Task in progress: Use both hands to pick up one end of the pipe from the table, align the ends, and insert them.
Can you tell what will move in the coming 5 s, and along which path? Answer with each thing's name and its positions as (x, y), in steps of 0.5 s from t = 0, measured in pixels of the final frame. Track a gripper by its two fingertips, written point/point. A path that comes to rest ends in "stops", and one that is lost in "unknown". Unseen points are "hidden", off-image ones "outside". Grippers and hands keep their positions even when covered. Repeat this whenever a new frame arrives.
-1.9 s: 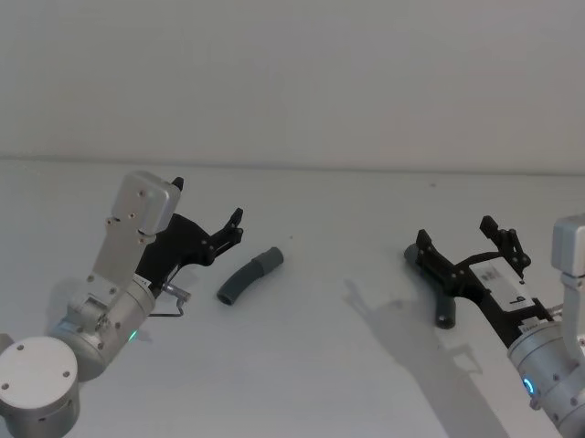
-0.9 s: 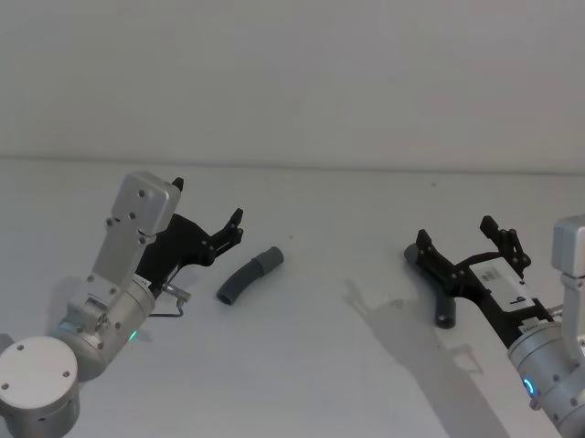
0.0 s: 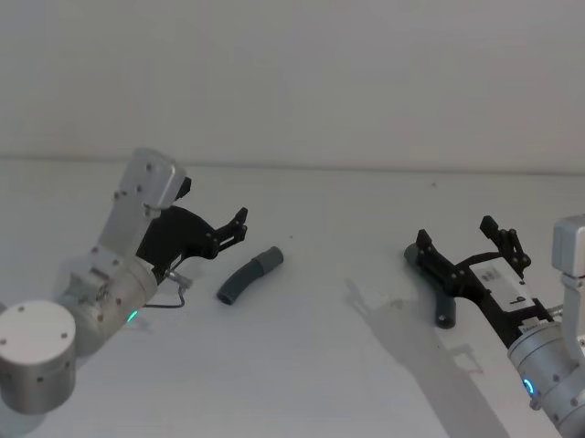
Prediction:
left gripper: (188, 179)/(245, 209) (208, 180)/(259, 212) (222, 193)/(268, 227) (231, 206)/(273, 241) (235, 215)/(276, 249) (238, 221)/(276, 255) (242, 228)/(277, 259) (245, 236)/(277, 263) (249, 244)/(277, 265) (254, 248)/(274, 263) (257, 250)/(271, 262)
right gripper: (421, 231)/(486, 217) (421, 231)/(486, 217) (421, 229)/(486, 216) (421, 227)/(486, 214) (421, 227)/(486, 214) (421, 227)/(486, 214) (421, 229)/(486, 215) (421, 230)/(486, 216) (421, 231)/(485, 217) (417, 234)/(480, 217) (415, 242)/(475, 223)

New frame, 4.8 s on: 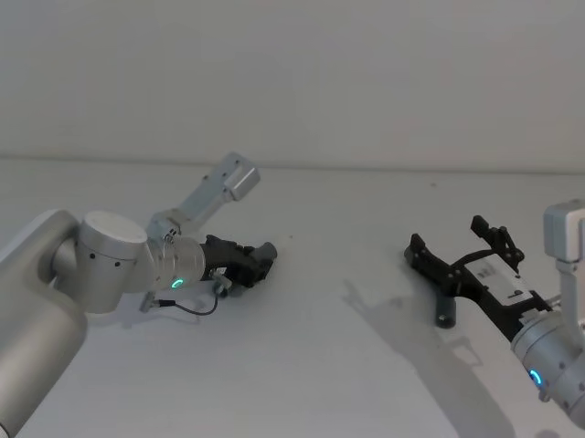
gray pipe with white connector: (251, 266) (251, 266) (251, 266) (251, 266) (251, 266) (251, 266) (251, 266) (251, 265) (251, 263) (251, 258) (251, 239)
gray corrugated pipe: (433, 284) (433, 284) (433, 284) (433, 284) (433, 284) (433, 283) (433, 283) (430, 284) (427, 285) (425, 283) (432, 268)
left gripper: (257, 250)/(271, 262) (257, 250)/(271, 262) (257, 250)/(271, 262) (257, 250)/(271, 262) (257, 250)/(271, 262) (257, 250)/(271, 261) (257, 249)/(271, 261) (257, 248)/(271, 260) (257, 246)/(271, 258) (257, 242)/(272, 254) (258, 223)/(273, 237)
right gripper: (414, 235)/(476, 217) (416, 251)/(473, 231) (419, 267)/(469, 245) (418, 270)/(467, 248) (417, 273)/(464, 252) (411, 277)/(459, 259) (405, 282)/(453, 266) (409, 284)/(446, 269) (412, 286)/(439, 273) (416, 284)/(434, 273) (421, 270)/(439, 258)

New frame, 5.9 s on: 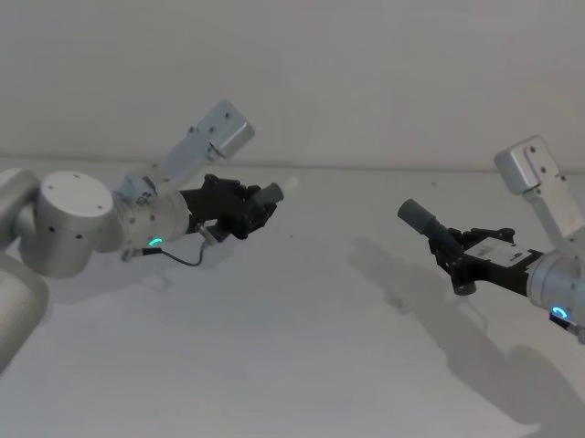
gray pipe with white connector: (251, 204) (253, 203) (263, 214) (271, 223) (278, 227) (284, 230) (289, 230) (287, 226) (284, 221) stops
gray corrugated pipe: (443, 243) (442, 253) (430, 262) (420, 263) (413, 261) (405, 259) (403, 256) (405, 251) (407, 246) stops
left gripper: (259, 189)/(275, 206) (262, 186)/(276, 207) (275, 197)/(284, 222) (287, 206)/(293, 232) (295, 209)/(300, 236) (303, 213)/(307, 240) (308, 213)/(312, 241) (306, 209)/(310, 237) (302, 205)/(307, 232) stops
right gripper: (431, 244)/(449, 230) (428, 257)/(445, 238) (418, 268)/(431, 246) (408, 269)/(419, 246) (400, 267)/(412, 244) (393, 265)/(404, 242) (391, 262)/(402, 240) (393, 258)/(404, 235) stops

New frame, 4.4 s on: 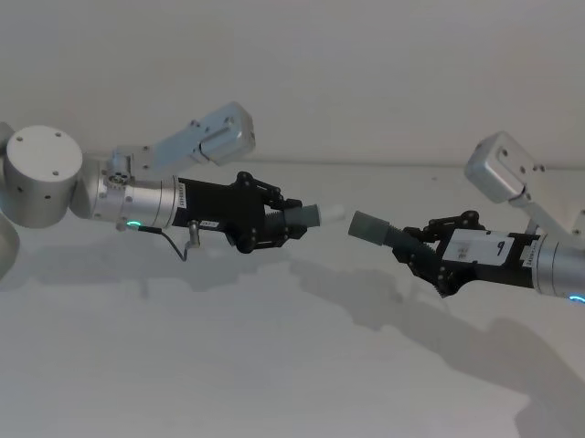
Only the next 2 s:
gray pipe with white connector: (282, 219) (284, 220) (286, 225) (289, 228) (291, 228)
left gripper: (301, 203)/(306, 230) (303, 203)/(307, 231) (305, 208)/(310, 236) (307, 211)/(313, 239) (309, 212)/(314, 239)

